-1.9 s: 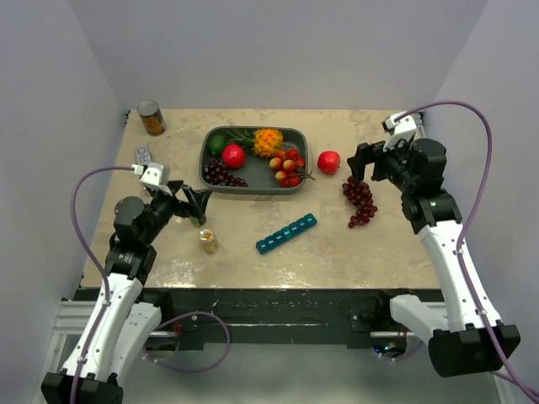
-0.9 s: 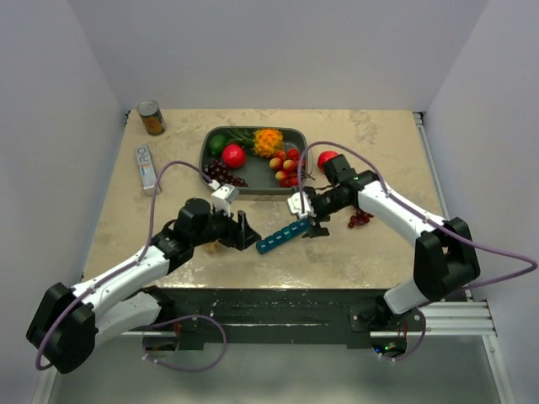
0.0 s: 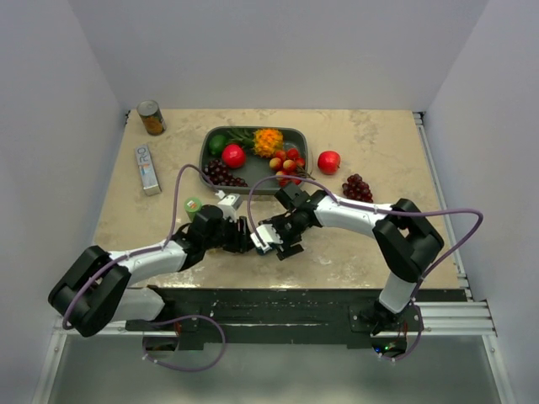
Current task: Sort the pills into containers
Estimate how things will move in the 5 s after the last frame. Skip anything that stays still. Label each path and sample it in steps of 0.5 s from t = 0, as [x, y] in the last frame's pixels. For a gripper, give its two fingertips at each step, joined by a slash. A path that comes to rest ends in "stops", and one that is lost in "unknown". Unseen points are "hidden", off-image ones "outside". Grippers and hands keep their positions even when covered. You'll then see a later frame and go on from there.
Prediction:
teal pill organizer strip: [290, 231] [291, 234] [291, 236] [292, 239] [292, 241] [293, 243] [296, 234] [296, 229] stops
small teal pill compartment: [263, 247] [263, 248] [262, 249] [262, 249] [261, 249] [260, 250] [271, 275] [281, 294] [277, 296] stops
robot's left gripper: [248, 240]/[258, 242] [252, 243]/[259, 245] [255, 243]/[261, 245] [258, 242]/[260, 242] [257, 241]/[259, 242] [257, 243]/[259, 243] [257, 252]/[259, 252] [254, 253]/[259, 254] [254, 247]/[263, 250] [254, 247]/[264, 251] [255, 293]/[273, 302]
robot's right gripper: [282, 255]/[270, 236] [277, 250]/[268, 236] [275, 251]/[267, 239] [275, 251]/[269, 240] [273, 251]/[269, 240] [272, 252]/[270, 241] [274, 241]/[273, 230] [274, 234]/[273, 223] [274, 235]/[273, 215] [277, 231]/[276, 210] [289, 221]/[290, 198]

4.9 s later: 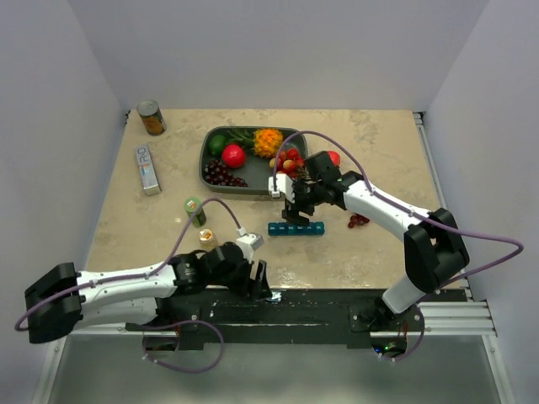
small teal pill compartment: [274, 296] hidden hidden hidden hidden hidden [283, 225] hidden hidden hidden [278, 215]
robot's left gripper: [254, 286]/[271, 294] [261, 295]/[285, 304] [265, 293]/[287, 300] [267, 293]/[280, 297] [276, 286]/[289, 292] [267, 240]/[278, 242] [279, 223]/[287, 222] [279, 216]/[285, 211] [280, 214]/[284, 207] [279, 215]/[284, 207] [277, 216]/[281, 211]
robot's right gripper: [287, 223]/[287, 200] [290, 221]/[291, 199] [290, 221]/[291, 199] [290, 221]/[290, 199] [290, 223]/[289, 201] [292, 234]/[287, 206] [283, 232]/[279, 205] [279, 224]/[276, 207] [277, 216]/[275, 207] stops

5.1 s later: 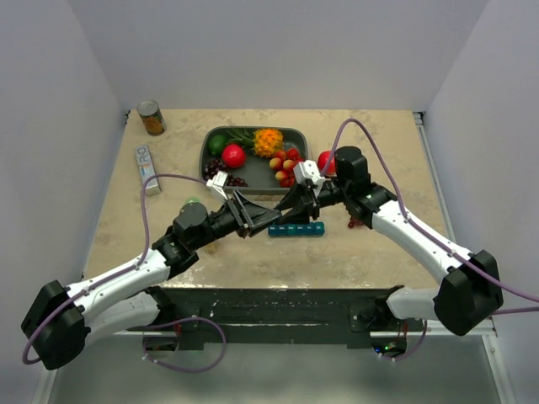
small teal pill compartment: [278, 215] [276, 216] [275, 215] [273, 213] [268, 215] [262, 221] [265, 228] [265, 232] [266, 251] [268, 257] [263, 244]
robot's left gripper: [277, 217]/[279, 212] [274, 220]/[275, 215] [265, 221]/[265, 218] [264, 216]/[264, 216] [259, 214]/[259, 214] [251, 222]/[251, 222] [258, 224]/[258, 224] [258, 223]/[258, 223] [260, 249]/[260, 249] [258, 242]/[264, 249] [258, 229]/[267, 239]
robot's right gripper: [276, 219]/[273, 210] [276, 221]/[273, 212] [279, 221]/[277, 212] [280, 216]/[279, 207] [280, 220]/[278, 207] [285, 218]/[284, 210] [270, 228]/[270, 228] [273, 234]/[273, 234] [291, 218]/[291, 212] [292, 220]/[290, 213] [292, 225]/[290, 216]

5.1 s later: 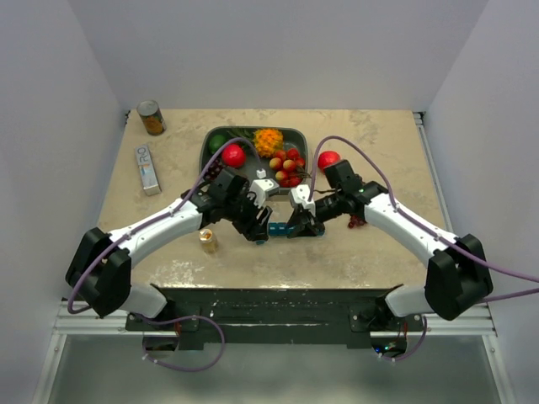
small teal pill compartment: [260, 239] [259, 237] [259, 238] [260, 240] [260, 242] hidden hidden hidden hidden hidden [275, 237]
robot's left gripper: [258, 227]/[267, 237] [252, 224]/[261, 231] [256, 230]/[264, 237] [261, 235]/[266, 240] [264, 241]/[264, 241] [263, 247]/[263, 247] [272, 244]/[272, 244] [281, 243]/[281, 243] [281, 242]/[283, 244] [277, 237]/[284, 246] [255, 217]/[274, 236]
robot's right gripper: [288, 236]/[285, 228] [283, 241]/[281, 234] [283, 239]/[282, 232] [284, 238]/[283, 231] [285, 237]/[283, 230] [287, 236]/[286, 229] [301, 231]/[300, 224] [308, 230]/[307, 223] [307, 231]/[307, 224] [307, 231]/[306, 222] [311, 222]/[310, 199]

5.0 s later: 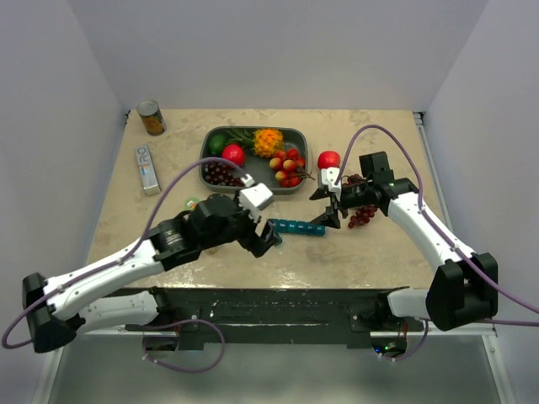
green pill bottle: [195, 212] [195, 212] hidden [196, 212] [197, 211] [204, 211] [265, 207] [286, 211] [289, 209] [293, 222] [292, 227]
robot's left gripper: [261, 218]/[278, 238] [205, 231]/[228, 235] [186, 220]/[209, 219] [183, 206]/[205, 204] [185, 204]/[204, 204] [190, 205]/[206, 205] [253, 198]/[265, 204] [278, 203]/[290, 210] [276, 201]/[289, 208] [260, 204]/[267, 234] [278, 211]/[279, 240]
robot's right gripper: [311, 222]/[310, 199] [310, 220]/[310, 196] [310, 220]/[310, 196] [310, 220]/[310, 196] [310, 220]/[310, 196] [310, 221]/[310, 195] [296, 230]/[293, 201] [286, 226]/[285, 198] [284, 223]/[282, 208] [291, 236]/[287, 221] [290, 241]/[285, 225]

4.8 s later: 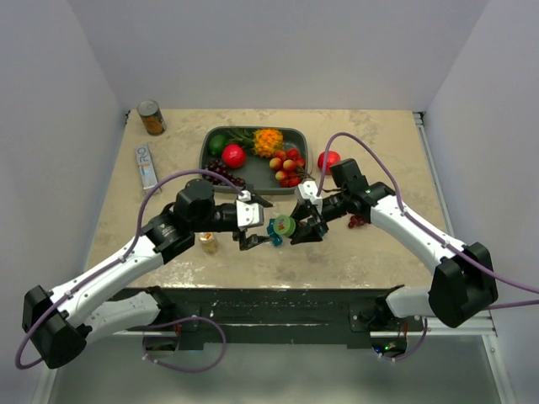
green pill bottle: [292, 226] [292, 227] [293, 227] [293, 226] [290, 221] [293, 213] [296, 217] [298, 222] stops
robot's left gripper: [272, 207]/[275, 237] [284, 213]/[284, 241] [286, 214]/[286, 239] [284, 216]/[287, 232] [275, 219]/[285, 215] [264, 219]/[280, 231] [262, 202]/[270, 238] [278, 206]/[277, 241] [290, 212]/[288, 243] [290, 213]/[289, 238] [286, 217]/[290, 233]
robot's right gripper: [290, 240]/[286, 225] [290, 241]/[285, 225] [290, 241]/[285, 225] [290, 240]/[286, 224] [289, 231]/[287, 216] [293, 223]/[292, 208] [296, 231]/[293, 215] [297, 233]/[294, 217] stops

